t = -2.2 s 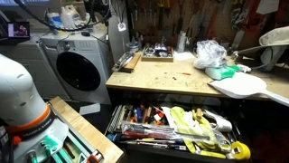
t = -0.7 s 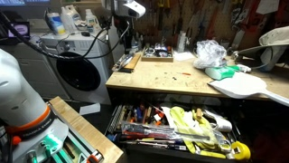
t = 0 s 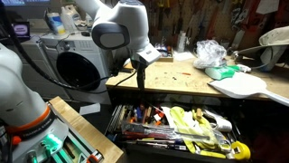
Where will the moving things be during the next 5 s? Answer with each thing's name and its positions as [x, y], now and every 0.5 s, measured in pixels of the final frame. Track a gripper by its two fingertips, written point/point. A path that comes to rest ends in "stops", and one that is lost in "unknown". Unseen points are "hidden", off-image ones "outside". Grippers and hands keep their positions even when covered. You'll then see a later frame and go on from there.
gripper: [143, 89]/[143, 76] [143, 89]/[143, 76] [144, 94]/[146, 80] [149, 108]/[152, 91] [155, 119]/[161, 103] [158, 124]/[164, 109] [158, 121]/[164, 107] [159, 118]/[166, 105] [162, 118]/[166, 111] [165, 114]/[165, 114] [165, 115]/[165, 114]

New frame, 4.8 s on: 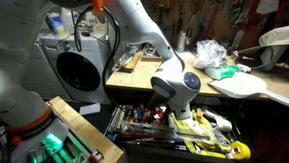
long thin metal tool: [158, 110] [158, 110] [158, 110] [157, 110] [153, 109] [145, 107] [137, 109] [125, 101] [114, 85] [112, 70] [112, 67]
gripper: [165, 114]/[165, 114] [163, 117]/[165, 114] [161, 118]/[163, 115] [161, 118]/[161, 117] [163, 116]/[164, 116] [165, 118]/[165, 117] [160, 120]/[160, 120] [151, 108]/[151, 107] [142, 86]/[142, 86] [136, 65]/[136, 65] [135, 60]/[135, 60]

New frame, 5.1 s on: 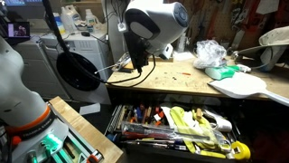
long thin metal tool: [112, 67] [109, 66] [111, 64] [121, 67] [122, 68] [125, 62] [126, 62] [127, 63] [128, 63] stops
gripper: [135, 60]/[135, 60] [131, 58]/[131, 58] [128, 52]/[128, 52] [131, 56]/[131, 56] [132, 56]/[131, 56] [130, 51]/[129, 51] [132, 55]/[132, 54] [133, 56]/[133, 56] [137, 55]/[132, 51] [142, 51]/[132, 45] [156, 54]/[144, 49]

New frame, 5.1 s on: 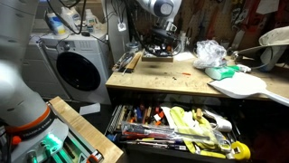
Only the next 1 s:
gripper: [158, 56]/[146, 51] [164, 54]/[150, 50] [144, 45]/[129, 40]

